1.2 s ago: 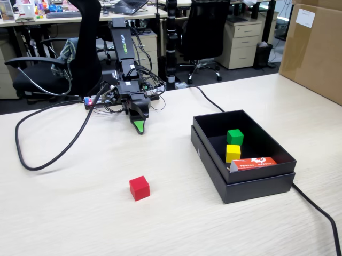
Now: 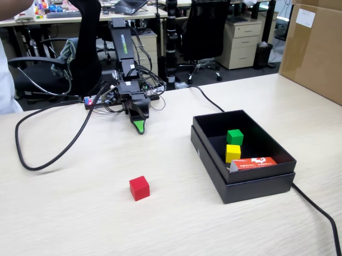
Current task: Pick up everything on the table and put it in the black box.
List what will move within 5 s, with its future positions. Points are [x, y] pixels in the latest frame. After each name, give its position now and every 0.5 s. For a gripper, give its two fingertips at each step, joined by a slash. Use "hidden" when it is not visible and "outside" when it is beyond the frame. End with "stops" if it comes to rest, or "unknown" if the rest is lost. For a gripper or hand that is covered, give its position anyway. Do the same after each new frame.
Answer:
red cube: [139, 188] [139, 188] [139, 188] [139, 188] [138, 186] [169, 156] [222, 107] [215, 138] [216, 142] stops
gripper: [142, 133]/[144, 119] [140, 142]/[142, 138] [138, 151]/[139, 157] [138, 173]/[139, 184] [138, 184]/[137, 196] [167, 158]/[170, 166] [217, 113]/[229, 115] [209, 138]/[223, 143] [198, 117]/[214, 115] [173, 103]/[183, 93] [150, 121]/[154, 107]

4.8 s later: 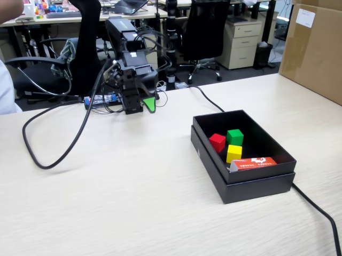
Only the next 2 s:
gripper: [153, 113]/[158, 99] [145, 133]/[148, 119] stops

